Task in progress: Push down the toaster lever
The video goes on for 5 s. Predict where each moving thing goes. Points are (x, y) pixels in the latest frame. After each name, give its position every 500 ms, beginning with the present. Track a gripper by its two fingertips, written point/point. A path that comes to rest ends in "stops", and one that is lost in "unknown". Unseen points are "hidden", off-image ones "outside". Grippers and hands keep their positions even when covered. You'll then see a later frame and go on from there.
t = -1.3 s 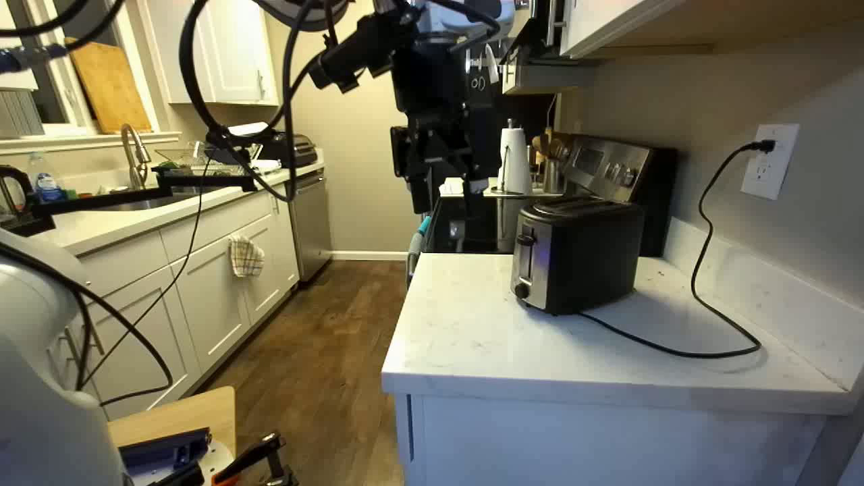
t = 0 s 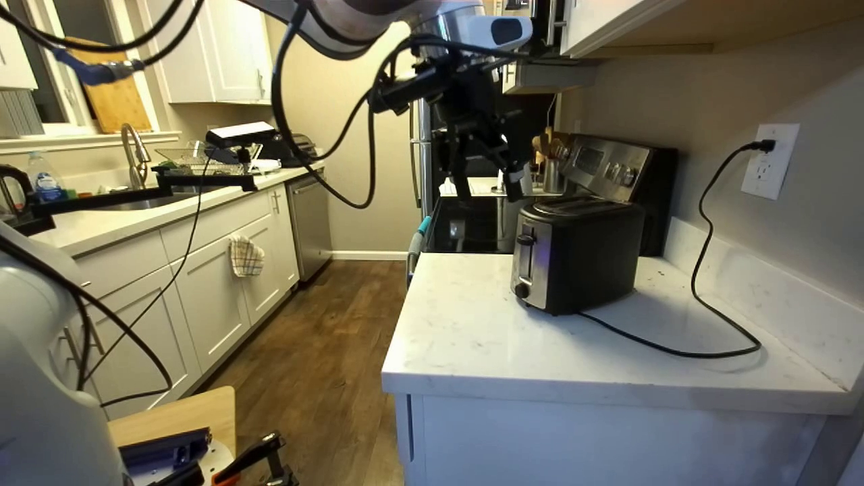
black toaster lever: (524, 239) (524, 239) (524, 239) (524, 239) (524, 239) (524, 239) (524, 242) (524, 248) (524, 257) (524, 264) (524, 270)
robot gripper: (466, 200)/(514, 200) (487, 206)/(520, 206) (508, 212)/(526, 211) (525, 220)/(531, 218) (526, 231)/(532, 229) (525, 237)/(531, 235) (524, 241)/(530, 239) (524, 247)/(530, 245) (525, 255)/(530, 253) (526, 262)/(531, 260) (527, 268)/(532, 266)

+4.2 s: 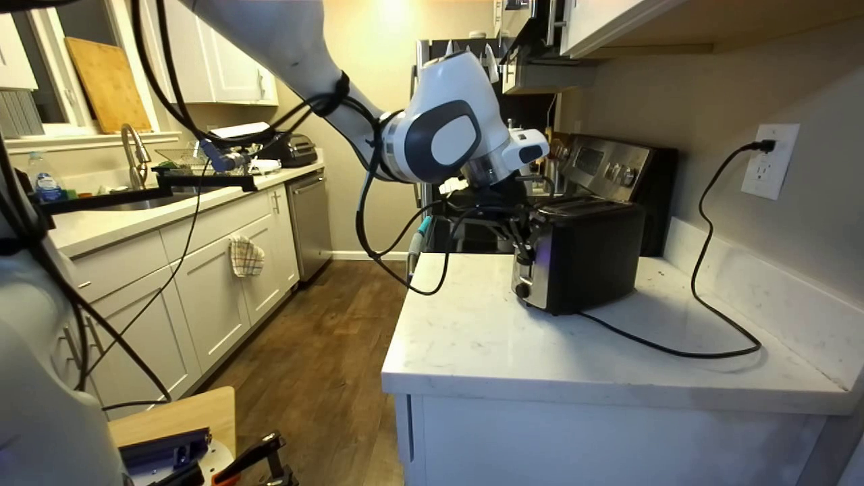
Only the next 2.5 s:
robot gripper: (525, 258)/(531, 257) (526, 264)/(532, 263) (527, 270)/(533, 269) (528, 274)/(533, 273) (520, 268)/(526, 266) (501, 261)/(508, 259)

